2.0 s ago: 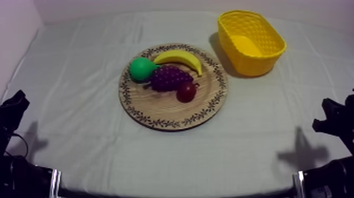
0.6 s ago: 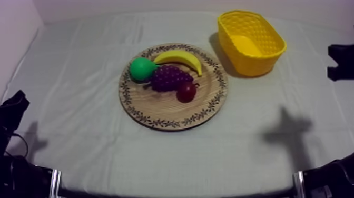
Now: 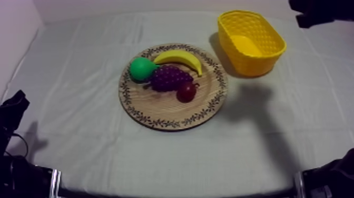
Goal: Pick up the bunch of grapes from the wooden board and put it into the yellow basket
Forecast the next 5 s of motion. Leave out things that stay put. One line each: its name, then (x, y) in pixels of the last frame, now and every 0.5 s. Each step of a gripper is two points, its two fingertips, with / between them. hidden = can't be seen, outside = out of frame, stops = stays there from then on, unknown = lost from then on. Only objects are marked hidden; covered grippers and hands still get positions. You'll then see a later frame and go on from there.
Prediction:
robot's right gripper: (294, 5)/(294, 5) (247, 2)/(247, 2) (206, 5)/(206, 5) outside (191, 5)/(191, 5) (184, 13)/(185, 10) (177, 36)/(191, 1) (173, 53)/(187, 18) (168, 80)/(179, 48) (163, 86)/(174, 57) (162, 93)/(173, 65)

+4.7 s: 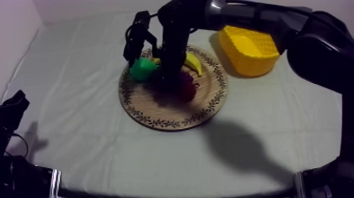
purple bunch of grapes: (169, 79) (169, 79) (169, 79) (173, 73) (178, 62) (184, 52) (224, 29) (261, 13) (270, 10) (260, 16) (254, 31)
robot's right gripper: (162, 89)/(173, 61) (161, 94)/(172, 66) (162, 94)/(171, 70) (164, 91)/(171, 71) (164, 85)/(172, 65) (176, 66)/(186, 45) (213, 43)/(226, 24) (252, 18)/(270, 6) (255, 11)/(275, 4) (245, 21)/(263, 14) (239, 40)/(257, 33)

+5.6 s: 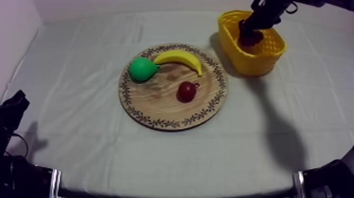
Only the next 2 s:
purple bunch of grapes: (250, 36) (251, 45) stops
robot's right gripper: (237, 37)/(261, 27) (242, 38)/(268, 28) (259, 41)/(284, 33) (282, 68)/(296, 62) (305, 101)/(306, 100)

